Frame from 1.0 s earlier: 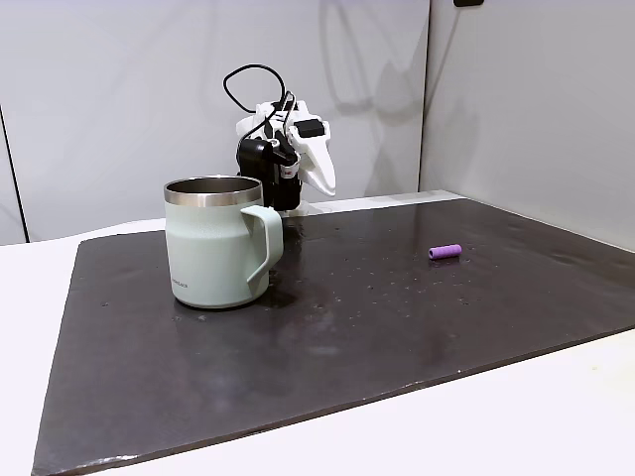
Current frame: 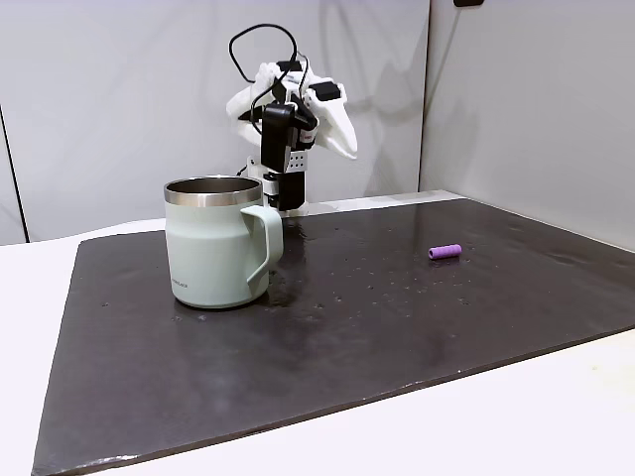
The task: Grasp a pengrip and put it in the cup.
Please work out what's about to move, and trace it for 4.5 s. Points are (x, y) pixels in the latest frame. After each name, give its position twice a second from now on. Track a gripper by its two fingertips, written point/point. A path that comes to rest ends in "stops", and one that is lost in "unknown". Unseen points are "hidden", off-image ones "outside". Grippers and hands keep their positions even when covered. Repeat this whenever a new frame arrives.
purple pen grip: (444, 252) (444, 252) (444, 252) (444, 252) (443, 251) (439, 240) (438, 188) (406, 112) (319, 98) (255, 98)
white robot gripper: (355, 157)/(351, 158) (392, 175)/(380, 175) (428, 194)/(409, 191) (464, 212)/(439, 208) (455, 252)/(435, 241) (447, 247)/(438, 239) (446, 191)/(436, 185) (414, 113)/(404, 109) (326, 99)/(321, 95) (261, 100)/(261, 95)

